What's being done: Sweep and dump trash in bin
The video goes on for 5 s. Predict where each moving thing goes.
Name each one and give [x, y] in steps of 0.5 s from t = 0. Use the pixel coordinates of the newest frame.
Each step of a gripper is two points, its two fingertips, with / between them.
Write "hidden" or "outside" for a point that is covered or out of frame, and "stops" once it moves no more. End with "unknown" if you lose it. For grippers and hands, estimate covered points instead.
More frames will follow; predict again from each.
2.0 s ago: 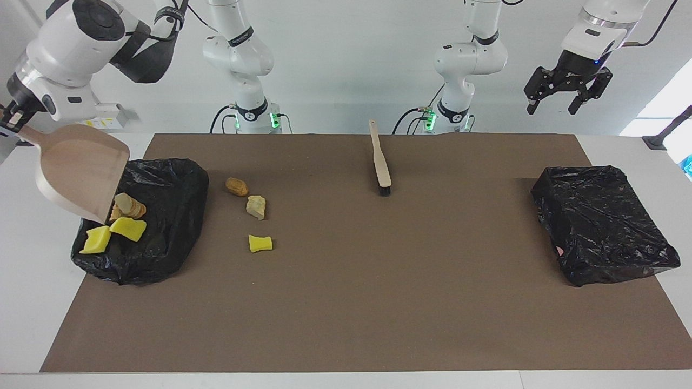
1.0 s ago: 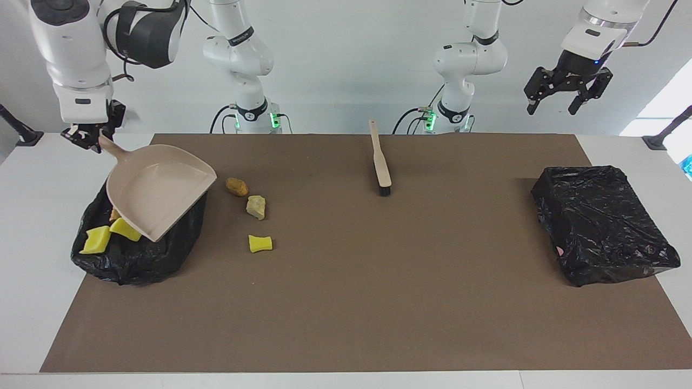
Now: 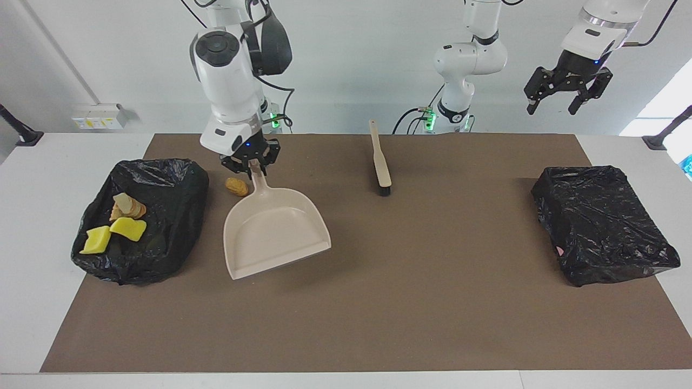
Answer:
beige dustpan: [274, 226] [337, 239] [368, 256] [388, 270] stops
robot's left gripper: [533, 112]/[572, 111] [533, 112]/[572, 111] [533, 112]/[572, 111] [533, 112]/[572, 111] [533, 112]/[572, 111] [533, 112]/[572, 111] [533, 112]/[572, 111] [533, 112]/[572, 111] [532, 112]/[570, 112] [463, 138]/[500, 141] [396, 181]/[430, 184]
robot's right gripper: [253, 177]/[265, 174] [323, 190]/[334, 188] [366, 211]/[377, 210] [379, 227]/[390, 226] [365, 221]/[396, 219] [343, 196]/[377, 193] [317, 171]/[350, 169] [320, 160]/[350, 157] [328, 151]/[356, 147] [345, 152]/[371, 148] [360, 141]/[385, 138]

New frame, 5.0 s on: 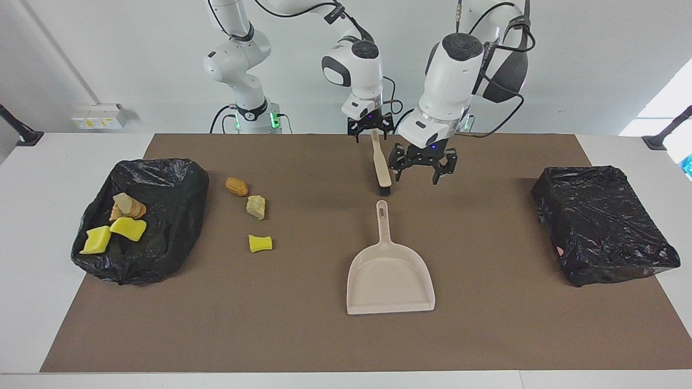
beige dustpan: [389, 274] [389, 274] [389, 274] [389, 274] [389, 274] [389, 274] [389, 274] [384, 273] [381, 275] [404, 240] [411, 212]
beige hand brush with black bristles: [381, 161] [380, 161] [378, 161] [361, 163] [335, 167] [302, 174] [269, 183] [249, 203] [229, 210] [224, 191] [222, 171]
robot's left gripper: [399, 180]/[433, 183] [364, 198]/[396, 201] [367, 202]/[397, 204] [368, 205]/[398, 207] [367, 210]/[397, 212] [369, 213]/[398, 214] [370, 214]/[393, 216] [377, 216]/[388, 216] [398, 215]/[409, 218] [452, 196]/[461, 204] [467, 183]/[472, 192]
robot's right gripper: [360, 141]/[385, 139] [365, 141]/[382, 139] [371, 142]/[378, 141] [361, 143]/[368, 143] [336, 139]/[343, 140] [308, 141]/[315, 142] [270, 152]/[278, 152] [247, 170]/[255, 170] [229, 177]/[238, 178] [227, 160]/[235, 162] [231, 140]/[238, 142]

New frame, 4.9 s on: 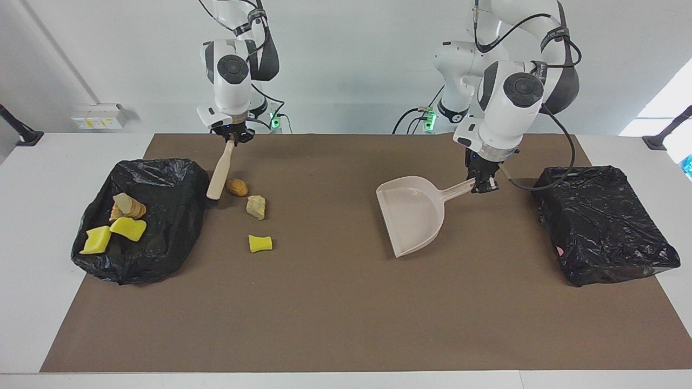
beige dustpan: [414, 213] [397, 207] [382, 215] [381, 219] [381, 219] [381, 220] [381, 221] stops
beige hand brush with black bristles: [221, 171] [230, 170] [255, 191] [292, 202] [313, 201] [280, 214] [241, 240] [253, 241] [312, 222] [357, 197] [354, 192]
brown bread roll: [237, 187] [243, 188] [266, 197] [302, 206] [331, 212] [330, 212] [330, 212] [329, 212] [332, 205] [351, 181] [353, 159]
toy croissant: [256, 206] [256, 206] [266, 216] [290, 229] [304, 232] [304, 232] [304, 232] [310, 232] [334, 227] [341, 221] [336, 229]
yellow sponge piece: [259, 243] [259, 243] [259, 243] [259, 243] [259, 243] [259, 243] [259, 243] [272, 241] [324, 234] [366, 236] [381, 232]
robot's left gripper: [471, 183]/[476, 192] [448, 180]/[453, 188] [432, 185]/[437, 193] [430, 186]/[435, 193] [429, 186]/[435, 193] [429, 186]/[435, 194] [429, 187]/[436, 194] [429, 187]/[436, 194] [428, 192]/[434, 200] stops
robot's right gripper: [229, 142]/[236, 144] [240, 142]/[247, 144] [261, 164]/[268, 165] [294, 176]/[301, 177] [315, 169]/[323, 169] [276, 178]/[284, 178] [222, 210]/[231, 209] [240, 213]/[248, 211] [293, 197]/[301, 195] [340, 172]/[347, 169] [335, 162]/[343, 159]

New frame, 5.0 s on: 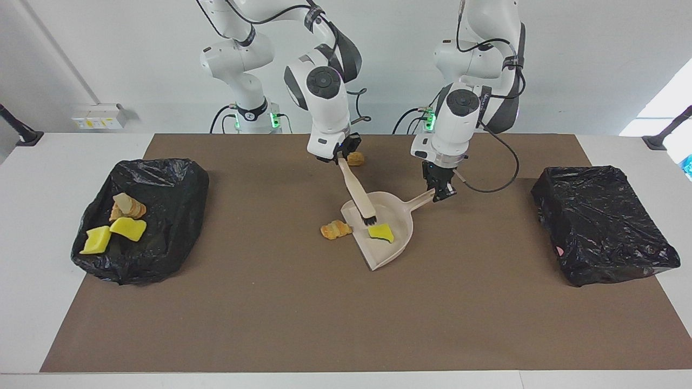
beige hand brush with black bristles: [357, 191] [314, 209] [330, 211] [346, 207] [353, 194] [360, 162] [364, 131] [360, 129] [347, 147] [320, 170] [306, 184]
brown bread roll: [354, 159] [351, 157] [351, 158] [351, 158] [351, 158] [351, 158] [351, 158] [351, 158] [345, 163] [317, 184] [301, 197]
toy croissant: [336, 229] [337, 229] [352, 222] [367, 213] [372, 210] stops
robot's right gripper: [337, 163]/[344, 160] [302, 177]/[310, 175] [307, 187]/[315, 186] [339, 175]/[346, 174] [347, 165]/[355, 163] [339, 130]/[346, 127] [338, 105]/[344, 101] [337, 107]/[342, 103] [324, 126]/[330, 122] [300, 150]/[305, 146] [284, 164]/[290, 160]

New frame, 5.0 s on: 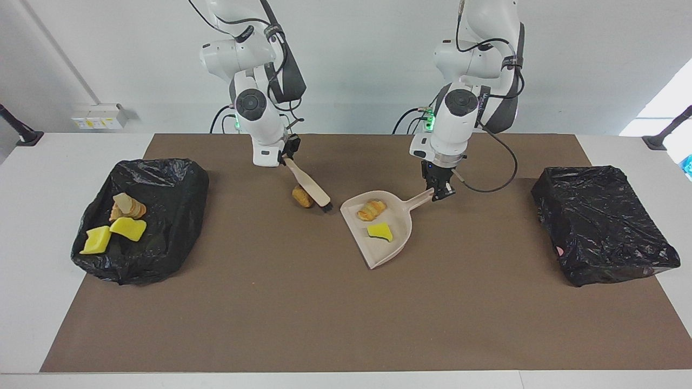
beige dustpan: [381, 226] [372, 217] [368, 212] [366, 207] [367, 206] [367, 206] [369, 210] [386, 222] [420, 230] [469, 221] [548, 205]
beige hand brush with black bristles: [308, 184] [276, 195] [266, 195] [264, 194] [300, 193] [341, 190] [336, 186] [327, 176] [340, 161] [364, 155] [374, 161]
brown bread roll: [302, 197] [295, 200] [295, 200] [295, 200] [322, 199] [356, 200] [372, 203] [392, 211] [425, 217] [473, 209] [548, 192]
toy croissant: [372, 210] [366, 202] [363, 197] [362, 191] [363, 191] [366, 193] [367, 196] [379, 205] [408, 212] [453, 204] [526, 189]
yellow sponge piece: [381, 232] [371, 225] [367, 219] [365, 213] [365, 213] [371, 216] [380, 222] [402, 233] [440, 240] [492, 232] [572, 216]
robot's left gripper: [429, 193]/[435, 201] [425, 191]/[430, 199] [417, 188]/[421, 196] [420, 184]/[423, 192] [419, 185]/[423, 193] [419, 185]/[422, 193] [421, 186]/[424, 194] [428, 189]/[433, 197] [467, 182]/[475, 190] [509, 172]/[520, 180] [586, 154]/[598, 161]
robot's right gripper: [285, 164]/[291, 159] [259, 168]/[266, 164] [244, 171]/[251, 169] [260, 164]/[268, 163] [296, 163]/[303, 163] [338, 161]/[345, 160] [338, 155]/[345, 154] [315, 147]/[322, 146] [332, 129]/[340, 128] [356, 129]/[364, 128] [366, 137]/[373, 137]

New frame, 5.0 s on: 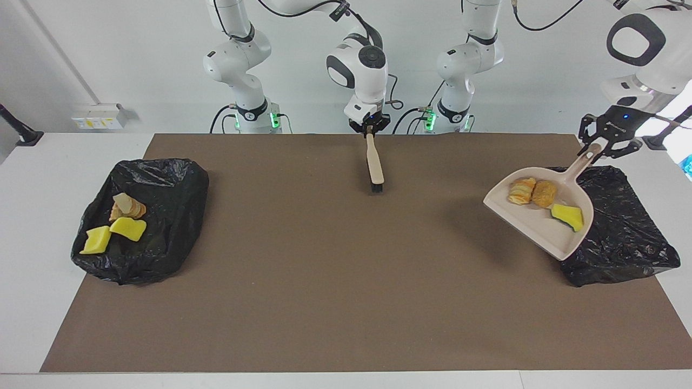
beige dustpan: [544, 206] [615, 187] [629, 188] [639, 189] [647, 190] [654, 192] [658, 192] [666, 188] [654, 191] [622, 192] [566, 204]
brown bread roll: [544, 193] [614, 173] [625, 177] [595, 198] [577, 211] [577, 211] [577, 211] [577, 211] [577, 211] [577, 211] hidden
toy croissant: [522, 190] [589, 172] [603, 174] [589, 186] [580, 194] [581, 194] [581, 194] [581, 194] [581, 194] hidden [581, 194]
yellow sponge piece: [568, 217] [641, 196] [651, 200] [639, 205] [634, 209] [639, 211] [643, 212] [637, 212] [630, 222] [629, 228] [629, 228]
robot's left gripper: [582, 155]/[593, 162] [651, 132]/[664, 138] [682, 134]/outside outside outside outside outside outside outside [688, 127]/outside [612, 135]/[628, 140]
robot's right gripper: [366, 137]/[373, 136] [363, 140]/[375, 139] [353, 131]/[379, 130] [326, 128]/[356, 126] [279, 135]/[312, 129] [225, 147]/[261, 140] [207, 149]/[244, 144] [204, 149]/[241, 145] [169, 156]/[207, 155] [161, 146]/[200, 145] [159, 142]/[198, 141]

